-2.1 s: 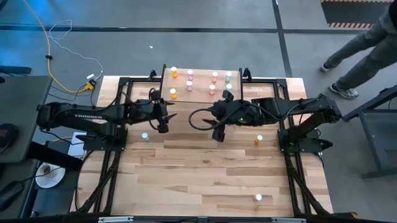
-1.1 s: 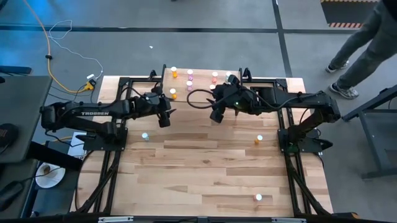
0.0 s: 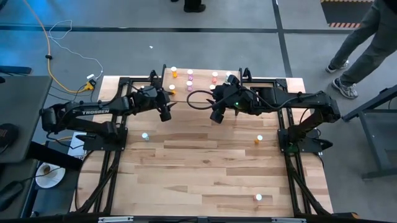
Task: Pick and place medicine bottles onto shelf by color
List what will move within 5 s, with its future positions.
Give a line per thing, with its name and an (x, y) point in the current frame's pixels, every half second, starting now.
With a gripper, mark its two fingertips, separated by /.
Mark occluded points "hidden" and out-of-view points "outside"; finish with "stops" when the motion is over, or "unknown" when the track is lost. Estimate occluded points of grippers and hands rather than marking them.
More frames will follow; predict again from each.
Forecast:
robot's left gripper: (173, 94)/(176, 102) (173, 93)/(176, 101) (173, 92)/(176, 100) (173, 89)/(176, 97) (173, 89)/(176, 97) (173, 88)/(176, 96) (173, 87)/(176, 95) (170, 89)/(173, 97) (165, 85)/(169, 93) (166, 94)/(169, 103) (167, 109)/(168, 118)
robot's right gripper: (207, 99)/(211, 91) (207, 99)/(211, 91) (207, 99)/(211, 91) (207, 99)/(211, 91) (207, 99)/(211, 91) (207, 99)/(211, 91) (207, 99)/(211, 91) (207, 99)/(211, 91) (208, 99)/(212, 92) (217, 109)/(221, 102) (223, 122)/(227, 115)

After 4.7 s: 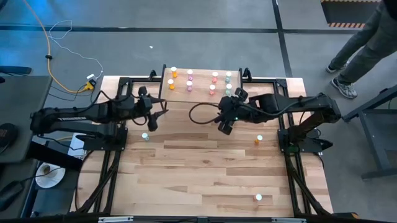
pink bottle with white cap: (257, 198) (257, 198) (257, 198) (257, 198) hidden (257, 198) (257, 198) (257, 198) (257, 198) (256, 197) (250, 192)
robot's left gripper: (165, 101)/(168, 109) (167, 114)/(168, 123) (165, 122)/(166, 131) (165, 124)/(166, 134) (168, 129)/(168, 138) stops
robot's right gripper: (218, 113)/(222, 105) (225, 129)/(229, 122) (233, 147)/(238, 142) (242, 166)/(246, 160) (250, 181)/(254, 174) (258, 195)/(261, 188) (262, 201)/(264, 193) (260, 203)/(262, 195) (255, 201)/(258, 194) (255, 200)/(256, 196) (248, 193)/(250, 190)

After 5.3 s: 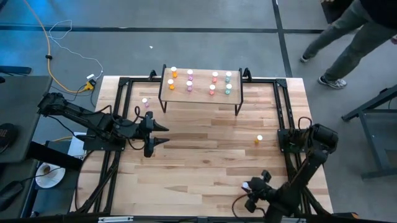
pink bottle with white cap: (245, 186) (237, 163) (229, 139) (221, 115) (217, 100) (214, 97) (212, 97) (212, 96) (213, 92) stops
robot's left gripper: (169, 131)/(169, 140) (169, 131)/(169, 140) (169, 131)/(169, 140) (169, 131)/(169, 140) (169, 130)/(169, 139) (169, 126)/(170, 135) (169, 120)/(170, 129) (168, 117)/(171, 126) stops
robot's right gripper: (242, 186)/(244, 183) (232, 167)/(234, 162) (226, 137)/(228, 133) (217, 116)/(219, 112) (213, 100)/(214, 96) (210, 99)/(212, 95) (210, 98)/(212, 95) (209, 97)/(211, 93) (211, 93)/(213, 90) stops

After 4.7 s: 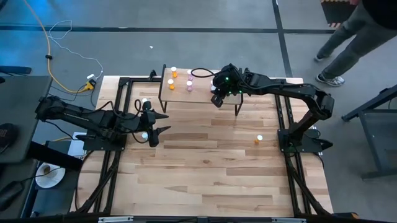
robot's left gripper: (169, 117)/(171, 126) (169, 117)/(171, 126) (169, 117)/(171, 126) (169, 117)/(171, 126) (169, 117)/(171, 126) (169, 117)/(171, 126) (169, 117)/(171, 126) (168, 115)/(170, 124) (167, 110)/(170, 119) stops
robot's right gripper: (211, 92)/(213, 88) (210, 93)/(213, 90) (211, 95)/(213, 92) (211, 95)/(213, 92) (210, 95)/(214, 90) (210, 94)/(214, 88) (209, 92)/(213, 86) (211, 87)/(215, 81) (214, 82)/(218, 76) (212, 72)/(216, 65) (208, 77)/(211, 70)

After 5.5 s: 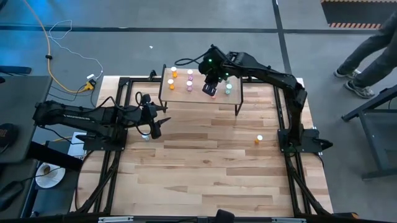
robot's left gripper: (168, 108)/(171, 117) (168, 108)/(171, 117) (168, 108)/(171, 117) (168, 108)/(171, 117) (168, 108)/(171, 117) (168, 108)/(171, 117) (165, 103)/(169, 112) (166, 104)/(169, 112) (166, 104)/(169, 113) (166, 104)/(169, 113) (159, 98)/(164, 106)
robot's right gripper: (205, 82)/(207, 78) (207, 86)/(208, 82) (207, 84)/(209, 81) (209, 83)/(211, 80) (210, 84)/(211, 81) (209, 82)/(211, 78) (211, 82)/(212, 79) (208, 90)/(210, 87) (209, 92)/(210, 89) (210, 91)/(211, 88) (205, 85)/(206, 81)

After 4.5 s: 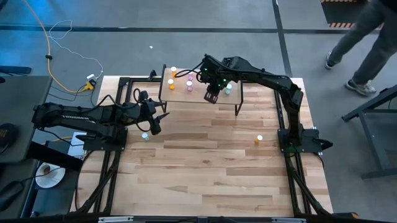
robot's left gripper: (166, 104)/(169, 113) (159, 98)/(164, 106) (147, 91)/(152, 98) (143, 97)/(146, 105) (143, 98)/(146, 106) (142, 97)/(145, 104) (143, 95)/(146, 102) (145, 92)/(150, 97) (144, 93)/(150, 98) (143, 95)/(146, 102) (141, 97)/(145, 104)
robot's right gripper: (210, 91)/(211, 88) (205, 85)/(206, 81) (212, 71)/(214, 68) (223, 66)/(225, 62) (225, 69)/(227, 65) (226, 70)/(228, 67) stops

